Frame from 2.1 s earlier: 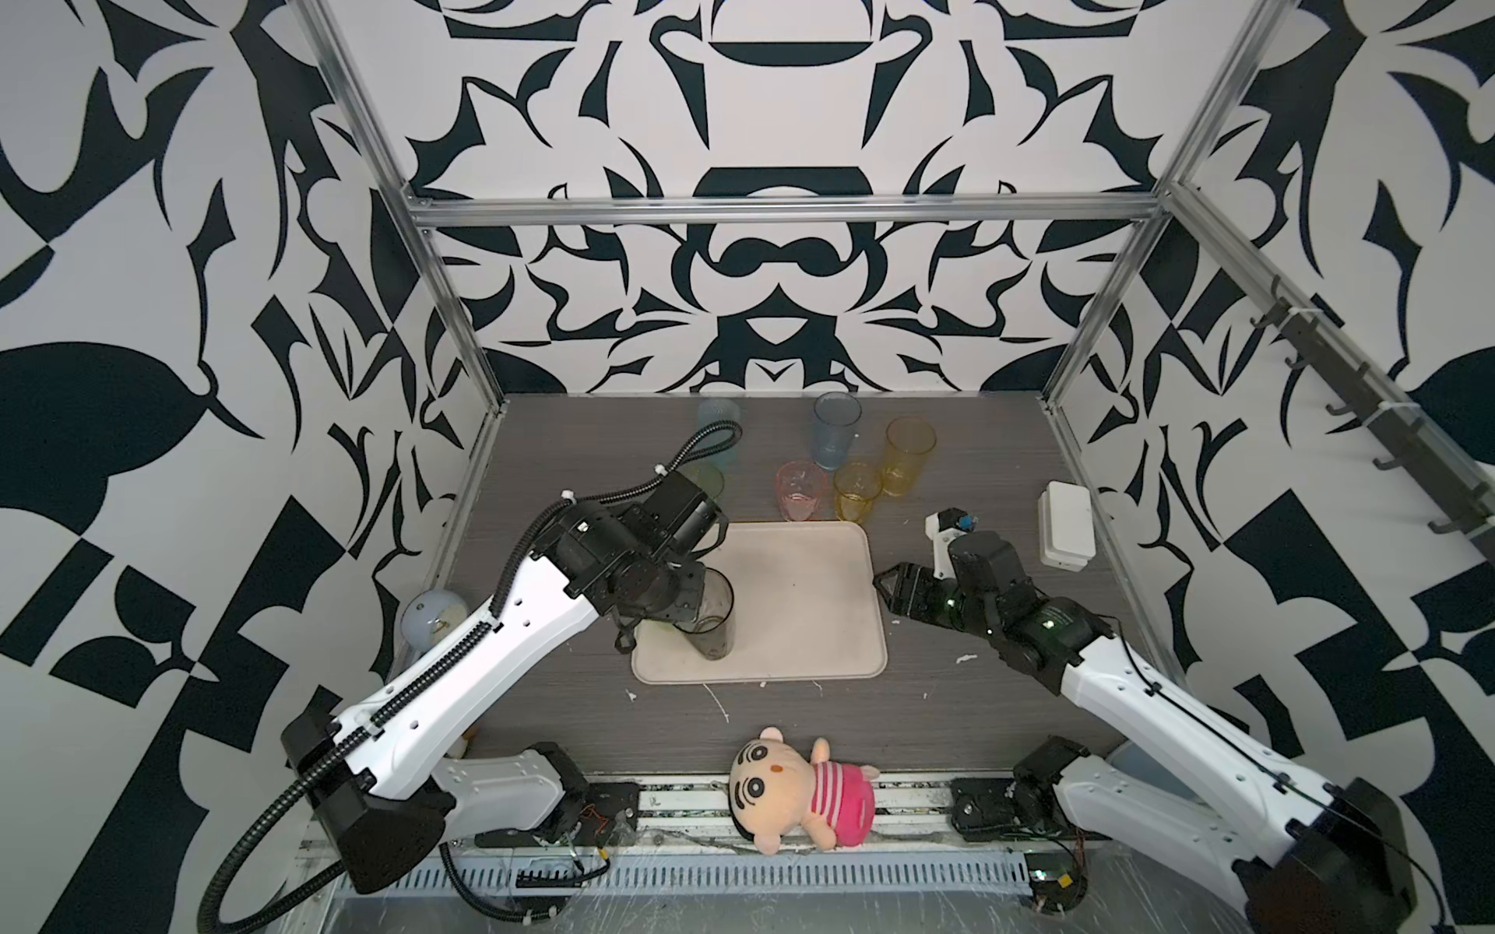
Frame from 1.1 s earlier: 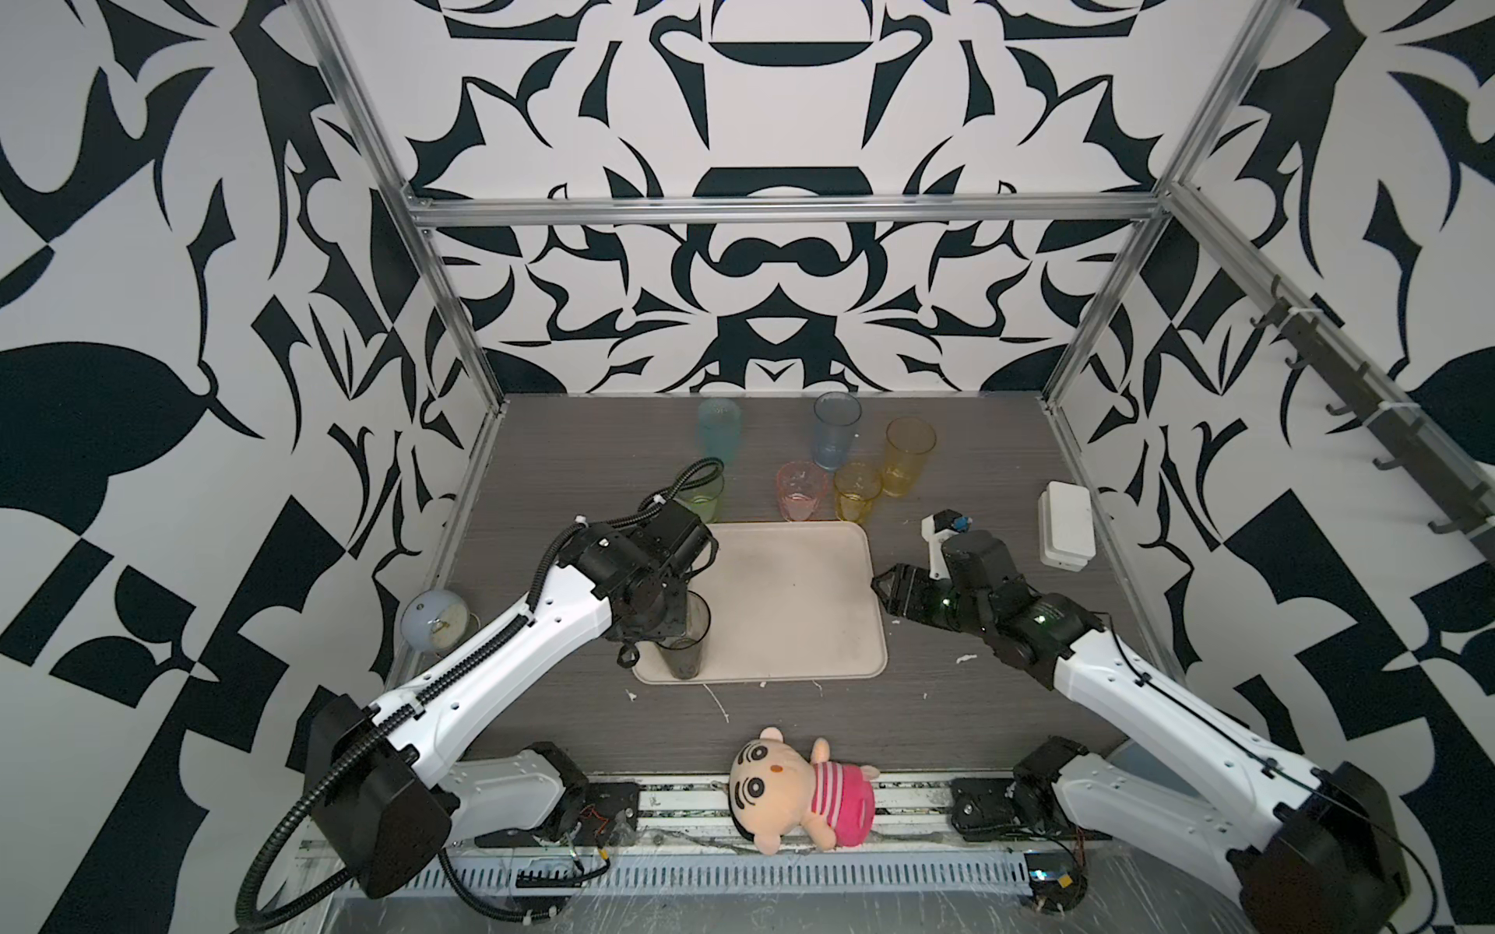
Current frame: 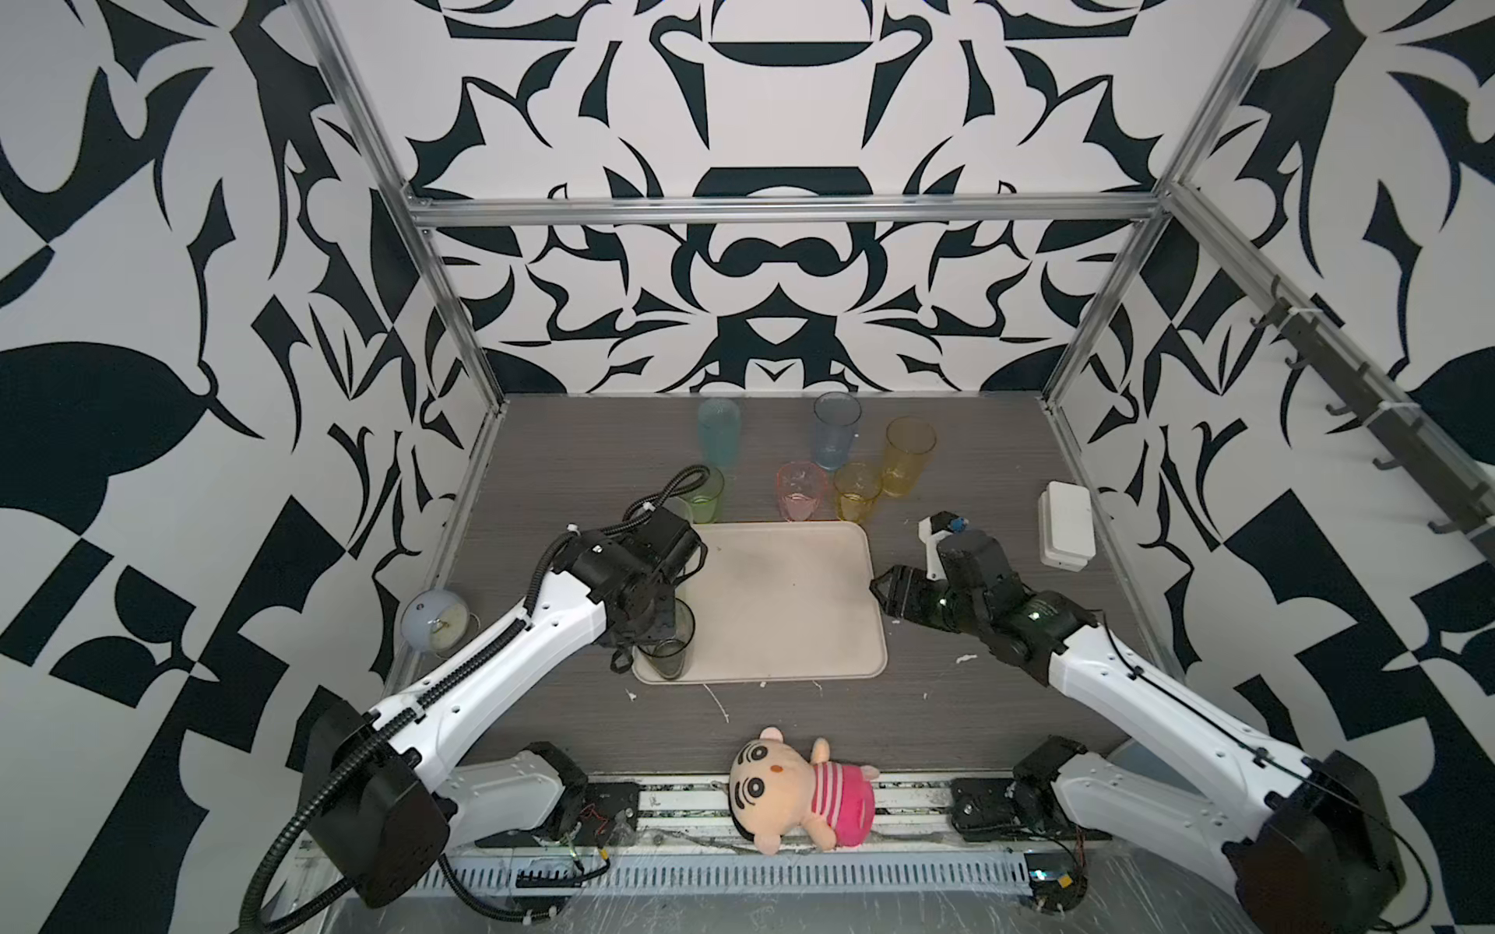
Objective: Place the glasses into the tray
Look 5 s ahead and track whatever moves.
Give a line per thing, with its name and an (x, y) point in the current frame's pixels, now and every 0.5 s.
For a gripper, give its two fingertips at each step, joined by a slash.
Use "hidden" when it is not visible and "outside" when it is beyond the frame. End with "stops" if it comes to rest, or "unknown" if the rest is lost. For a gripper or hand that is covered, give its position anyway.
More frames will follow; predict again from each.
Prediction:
robot's left gripper: (632, 627)/(645, 626) (619, 626)/(639, 625) (614, 624)/(634, 622) (608, 602)/(642, 597) (562, 564)/(615, 553) (510, 562)/(579, 542) (499, 558)/(574, 537) stops
robot's right gripper: (871, 586)/(901, 595) (871, 586)/(901, 595) (871, 586)/(901, 595) (870, 577)/(901, 586) (864, 523)/(897, 529) (864, 451)/(905, 453) (878, 412)/(915, 419) (858, 396)/(890, 403) (847, 406)/(872, 412) (844, 408)/(862, 413) (848, 415)/(853, 416)

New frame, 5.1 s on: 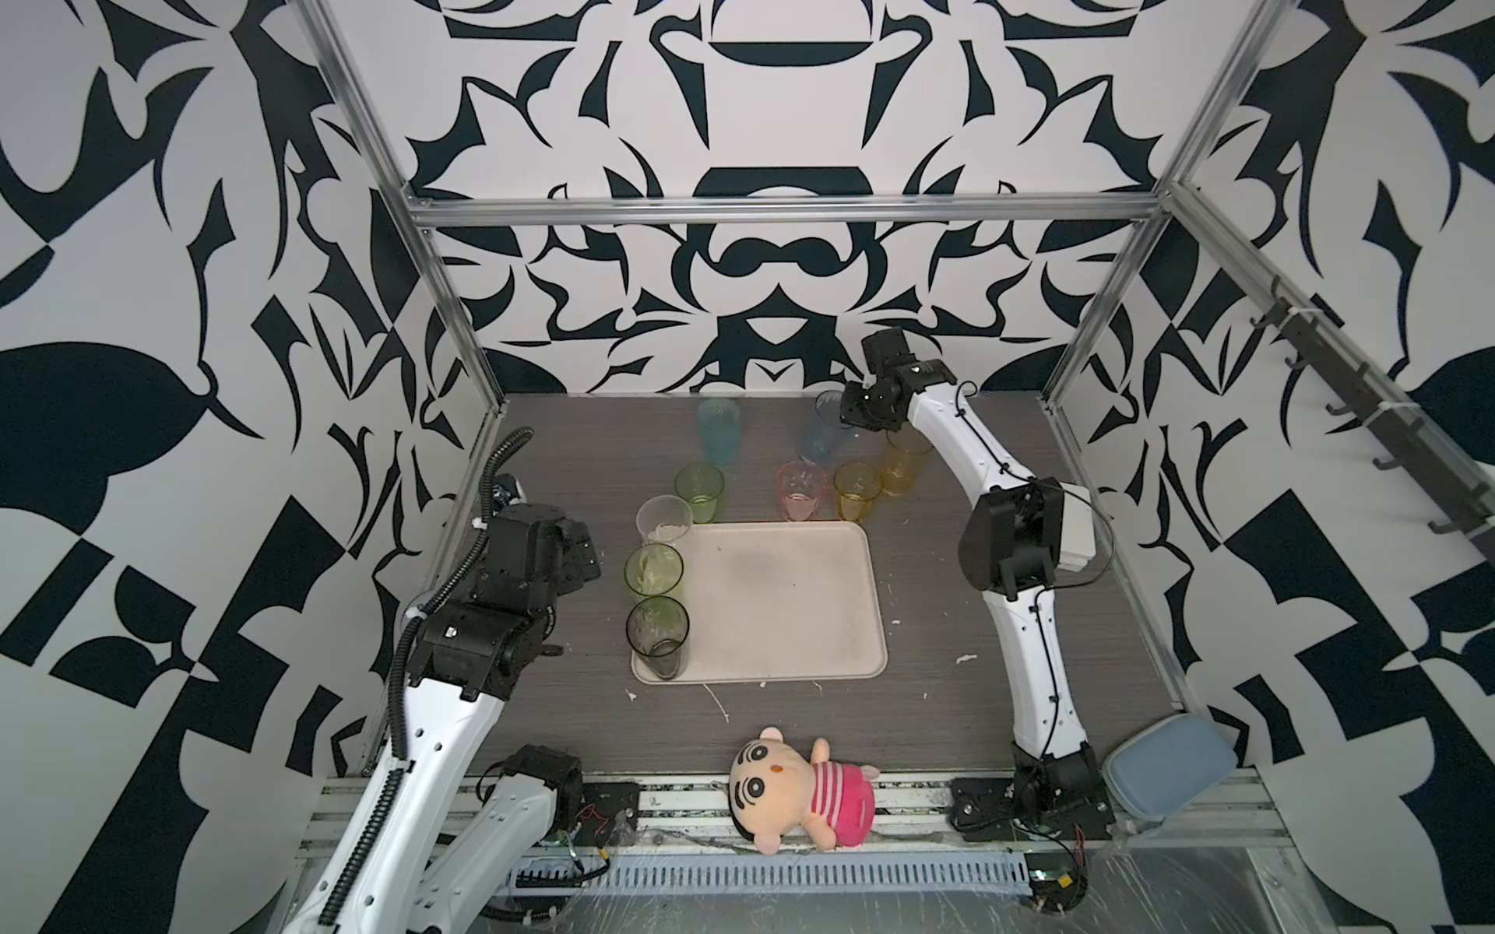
blue glass: (825, 427) (823, 422) (813, 432) (801, 448) (788, 472) (775, 511) (771, 522) (764, 532) stops
robot's right gripper: (849, 415)/(852, 416) (849, 417)/(850, 417) (844, 390)/(844, 390) (832, 404)/(832, 404) (811, 456)/(812, 456) (800, 493)/(801, 493) (793, 502)/(794, 502) (786, 514)/(786, 514) (781, 510)/(781, 510) (779, 508)/(780, 508) (764, 500)/(783, 494)

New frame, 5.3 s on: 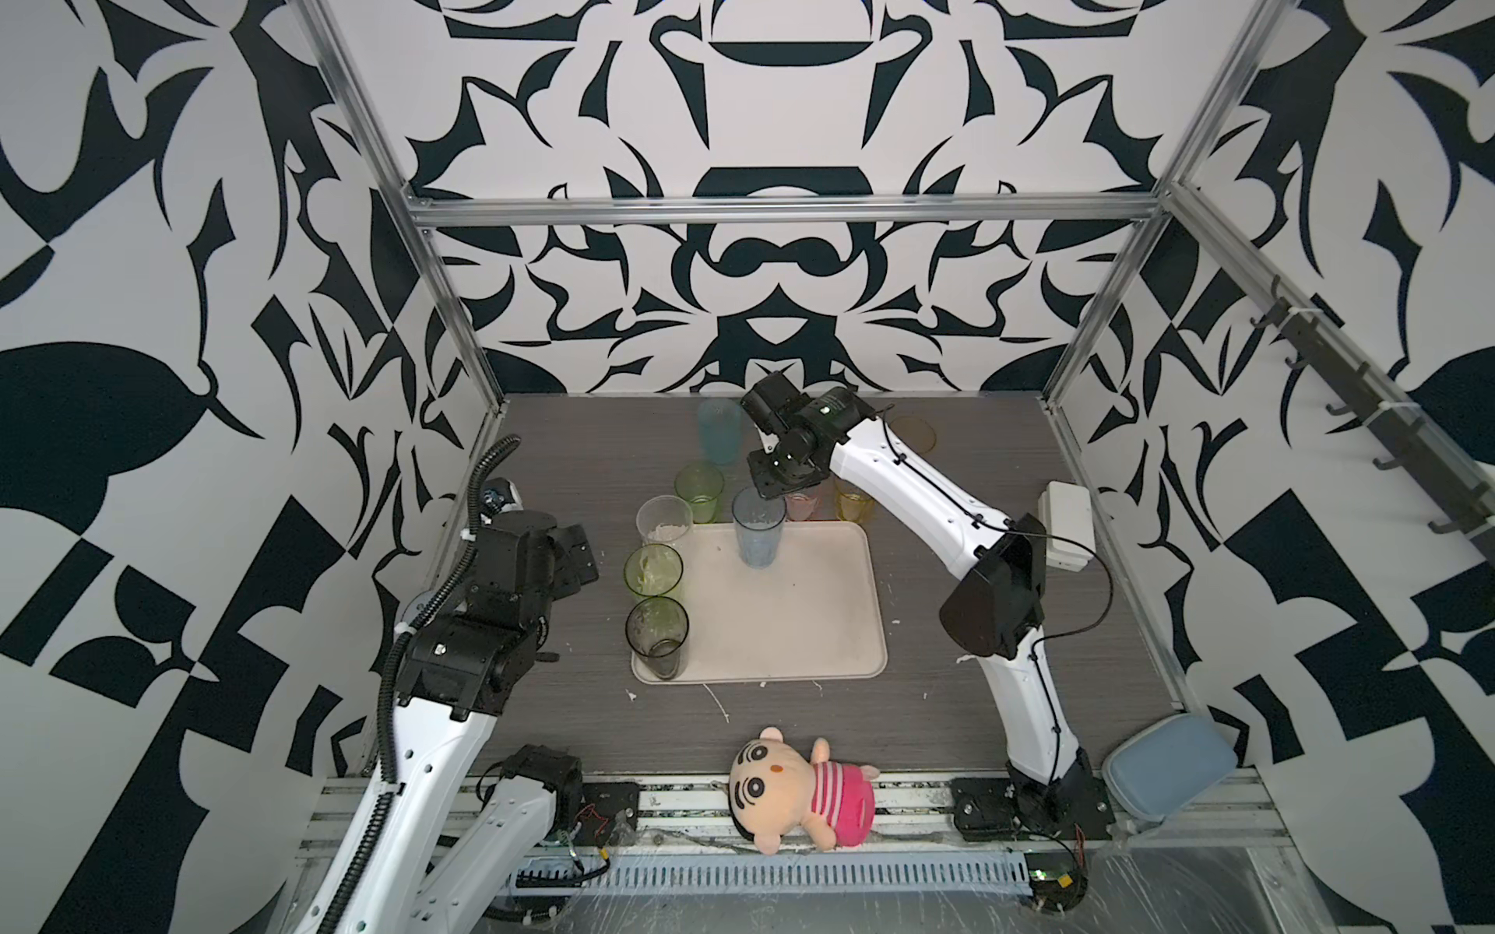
robot's right gripper: (762, 487)/(784, 481) (761, 457)/(788, 449) (763, 424)/(791, 417) (764, 419)/(790, 415) (742, 413)/(768, 413) (732, 428)/(758, 430) (728, 422)/(755, 425) (725, 419)/(750, 422) (725, 408)/(752, 414) (721, 389)/(748, 398) (722, 409)/(748, 418)

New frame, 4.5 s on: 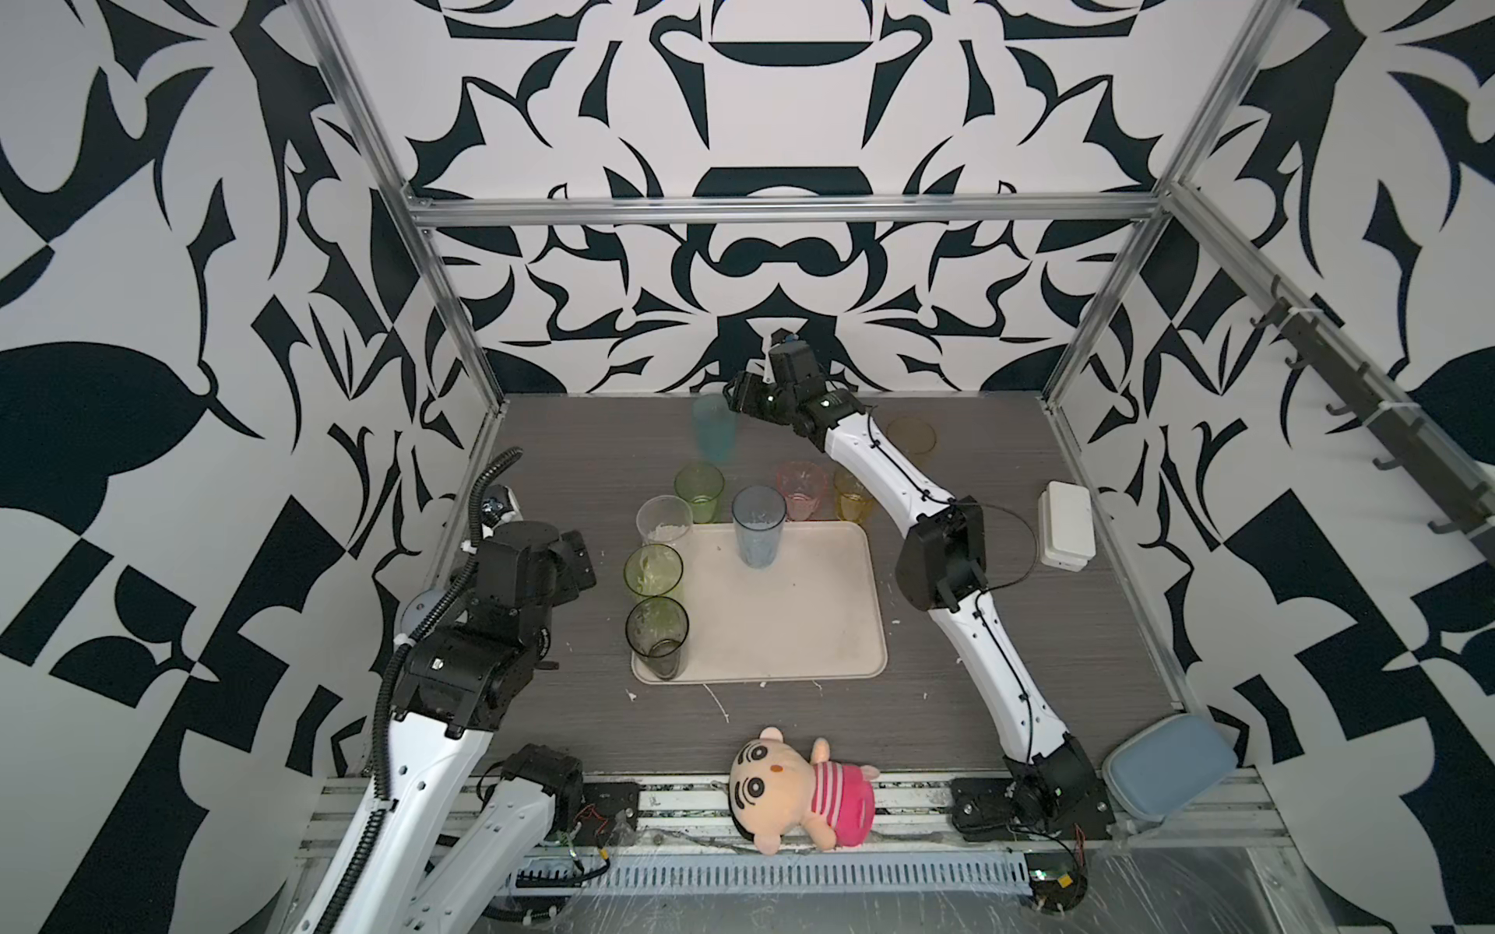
teal glass: (715, 425) (715, 425) (713, 430) (717, 432) (719, 434) (718, 434) (717, 432) (721, 434) (733, 443) (732, 430) (733, 388)
robot's right gripper: (721, 389)/(748, 398) (722, 409)/(748, 418) (724, 410)/(745, 417) (727, 412)/(744, 418) (728, 410)/(743, 415) (726, 410)/(745, 416) (726, 411)/(745, 417) (728, 415)/(745, 420) (738, 439)/(746, 441) (743, 441)/(744, 441) (751, 391)/(753, 391)

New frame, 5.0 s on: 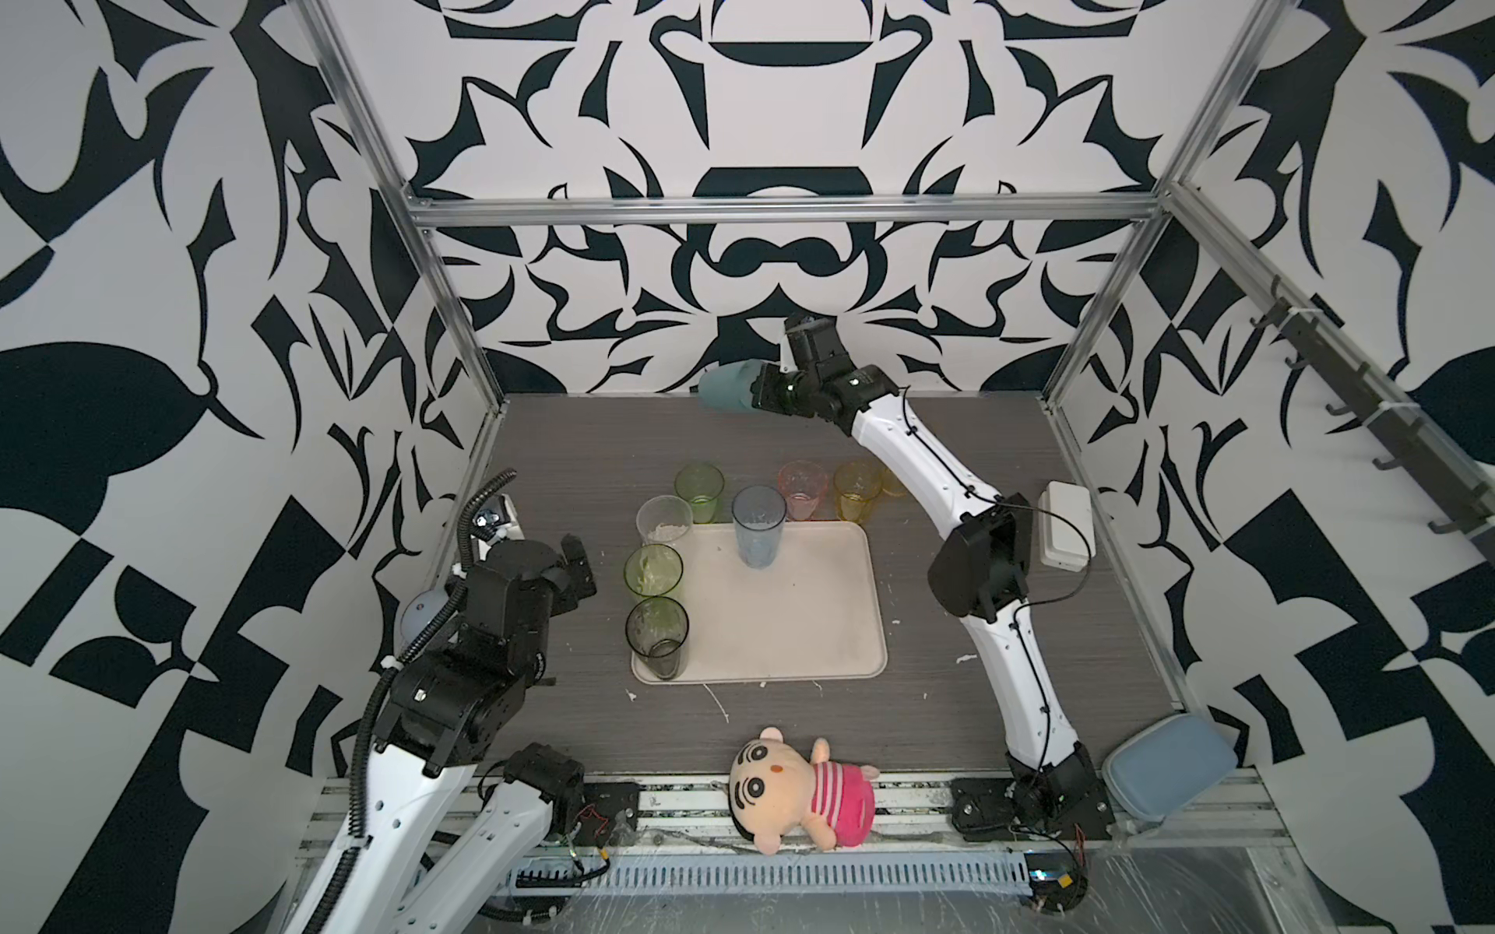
teal glass: (733, 388) (782, 390) (827, 493) (815, 570) (795, 585) (773, 585) (762, 584) stops
robot's right gripper: (752, 391)/(753, 391) (806, 396)/(808, 397) (861, 487)/(863, 487) (844, 565)/(846, 564) (820, 586)/(822, 585) (795, 586)/(797, 585) (787, 586)/(788, 585) (775, 585)/(789, 581) (771, 573)/(793, 567) (784, 525)/(807, 519) (899, 450)/(922, 452)

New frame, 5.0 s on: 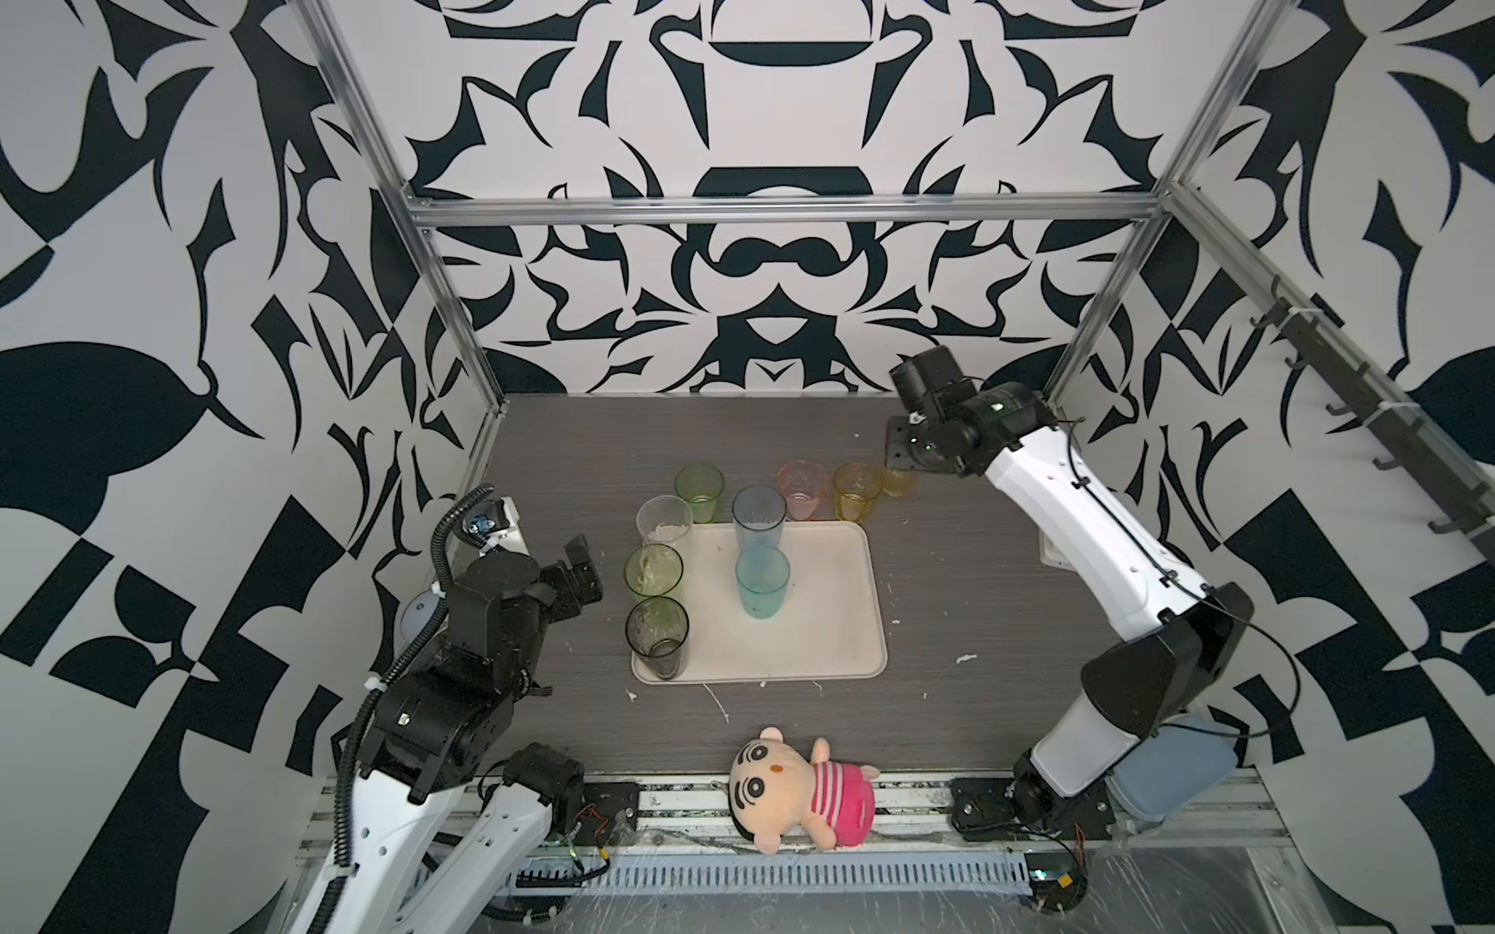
tall amber glass: (906, 455) (906, 455) (906, 455) (906, 455) (906, 455) (906, 454) (909, 454) (915, 455) (899, 484) (862, 561) (836, 607)
robot's right gripper: (899, 450)/(922, 452) (951, 419)/(976, 427) (934, 443)/(958, 451) (927, 440)/(948, 448) (927, 443)/(940, 448) (930, 444)/(935, 446) (942, 454)/(943, 454) (954, 440)/(955, 440) (938, 474)/(938, 474) (894, 552)/(895, 551) (866, 597)/(867, 597)

